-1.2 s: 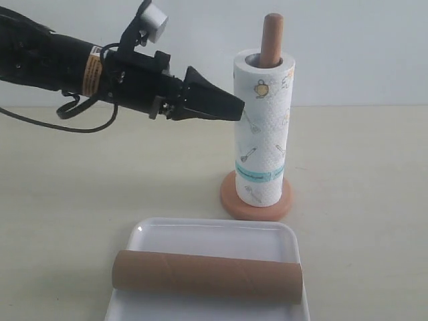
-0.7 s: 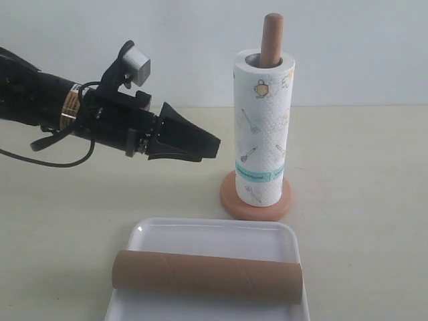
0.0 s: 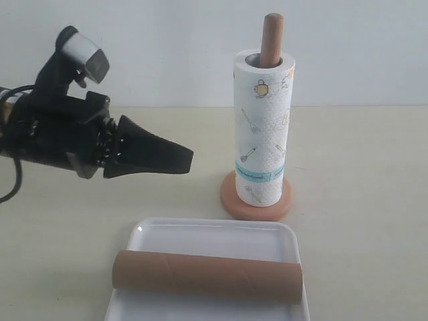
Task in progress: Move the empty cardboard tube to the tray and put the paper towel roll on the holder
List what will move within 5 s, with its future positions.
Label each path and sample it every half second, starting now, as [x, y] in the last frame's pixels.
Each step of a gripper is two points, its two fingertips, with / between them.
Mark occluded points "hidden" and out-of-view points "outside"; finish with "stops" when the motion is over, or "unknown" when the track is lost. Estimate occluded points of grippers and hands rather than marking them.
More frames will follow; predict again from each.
robot's left gripper: [195, 166]/[195, 166] [178, 191]/[178, 192] [178, 190]/[178, 191] [54, 75]/[49, 78] outside outside outside outside outside outside outside

